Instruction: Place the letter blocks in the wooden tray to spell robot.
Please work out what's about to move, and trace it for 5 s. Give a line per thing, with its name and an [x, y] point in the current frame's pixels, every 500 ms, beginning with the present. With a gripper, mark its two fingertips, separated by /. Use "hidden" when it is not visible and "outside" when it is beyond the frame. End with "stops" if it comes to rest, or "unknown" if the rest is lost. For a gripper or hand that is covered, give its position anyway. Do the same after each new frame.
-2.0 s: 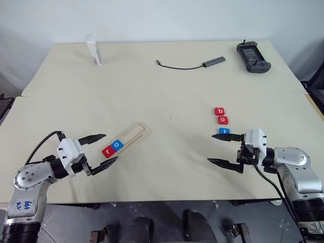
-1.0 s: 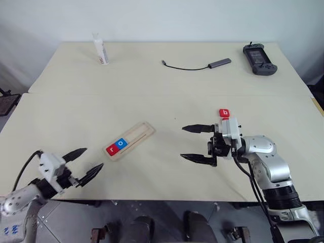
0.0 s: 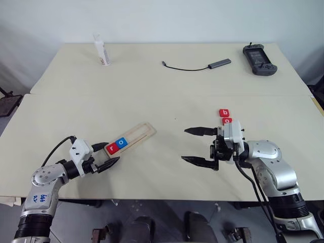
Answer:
wooden tray: [130, 141] [144, 149] [170, 153] [171, 157] [169, 156] [173, 157] [172, 157] [168, 157] stops
red letter r block: [112, 148] [126, 154] [150, 151] [151, 154] [149, 154] [152, 154] [151, 154] [148, 155] stops
blue letter o block: [121, 143] [136, 150] [161, 151] [161, 154] [160, 154] [163, 155] [163, 155] [158, 155] stops
red letter b block: [224, 113] [225, 113] [223, 112] [223, 112] [220, 112] [225, 112] [224, 112] [219, 111] [217, 110] [228, 100] [229, 151]
red letter o block: [227, 121] [228, 122] [226, 121] [226, 121] [224, 120] [228, 121] [228, 121] [222, 120] stops
blue letter t block: hidden [230, 134] [227, 133] [227, 133] [225, 133] [229, 134] [229, 134] [224, 132] stops
left gripper: [109, 143]/[120, 157] [124, 148]/[132, 165] [150, 143]/[152, 164] [145, 142]/[147, 165] [128, 136]/[135, 157] [136, 134]/[144, 155] [139, 132]/[149, 153] [140, 131]/[150, 152] [139, 131]/[149, 152] [146, 131]/[154, 153] [152, 133]/[158, 155]
right gripper: [184, 130]/[181, 157] [189, 131]/[186, 157] [215, 143]/[209, 169] [239, 147]/[225, 168] [283, 150]/[259, 161] [253, 111]/[230, 118] [234, 114]/[222, 122] [224, 109]/[216, 114] [218, 106]/[213, 110] [230, 96]/[223, 101] [231, 147]/[224, 152]

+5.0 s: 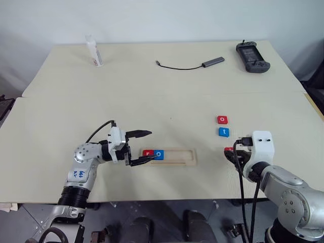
red letter b block: [229, 151] [224, 154] [224, 154] [218, 153] [199, 153] [181, 154] [172, 155] stops
left gripper: [152, 133]/[158, 155] [151, 134]/[158, 158] [150, 137]/[156, 160] [147, 137]/[153, 161] [143, 140]/[150, 163] [139, 142]/[147, 165] [137, 143]/[145, 166] [138, 142]/[146, 165] [141, 136]/[148, 158] [145, 134]/[152, 155] [144, 135]/[152, 157]
right gripper: [231, 147]/[224, 152] [225, 150]/[221, 157] [224, 149]/[222, 159] [218, 147]/[218, 159] [199, 147]/[199, 161] [180, 146]/[180, 163] [175, 142]/[174, 164] [196, 135]/[190, 153] [260, 141]/[238, 155] [254, 127]/[233, 138] [240, 121]/[223, 127]

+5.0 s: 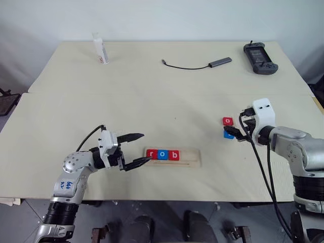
red letter o block: [228, 121] [225, 120] [224, 133] [222, 145] [222, 152] [222, 154] [221, 157] [196, 156] [185, 155] stops
left gripper: [144, 135]/[152, 157] [143, 133]/[152, 154] [145, 134]/[154, 155] [148, 135]/[155, 157] [148, 135]/[155, 158] [145, 136]/[152, 159] [144, 141]/[150, 166] stops
right gripper: [240, 121]/[223, 127] [228, 116]/[219, 120] [227, 129]/[216, 135] [226, 143]/[213, 150] [226, 148]/[213, 161] [227, 150]/[223, 169] [221, 152]/[220, 164] [195, 150]/[195, 162] [186, 148]/[185, 160] [191, 145]/[190, 157] [189, 155]/[189, 156]

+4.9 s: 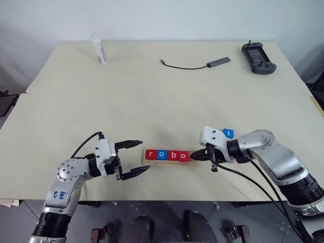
red letter o block: [184, 156] [182, 155] [181, 155] [180, 155] [181, 155] [181, 155] [179, 155] [178, 154] [179, 155] stops
blue letter t block: [228, 133] [229, 134] [228, 133] [225, 132] [228, 133] [225, 138] [221, 156] [220, 156] [215, 156] [196, 155] [191, 156]
left gripper: [143, 142]/[150, 166] [143, 141]/[151, 165] [143, 137]/[150, 160] [146, 134]/[153, 156] [146, 134]/[154, 157] [148, 136]/[156, 159] [152, 138]/[158, 161] [150, 138]/[156, 161] [148, 140]/[154, 164] stops
right gripper: [190, 155]/[190, 157] [184, 152]/[184, 154] [244, 141]/[227, 155] [254, 134]/[233, 145] [236, 129]/[222, 135] [226, 134]/[219, 139] [224, 152]/[216, 160] [228, 151]/[221, 168] [217, 151]/[217, 162] [197, 150]/[197, 161] [191, 150]/[192, 161]

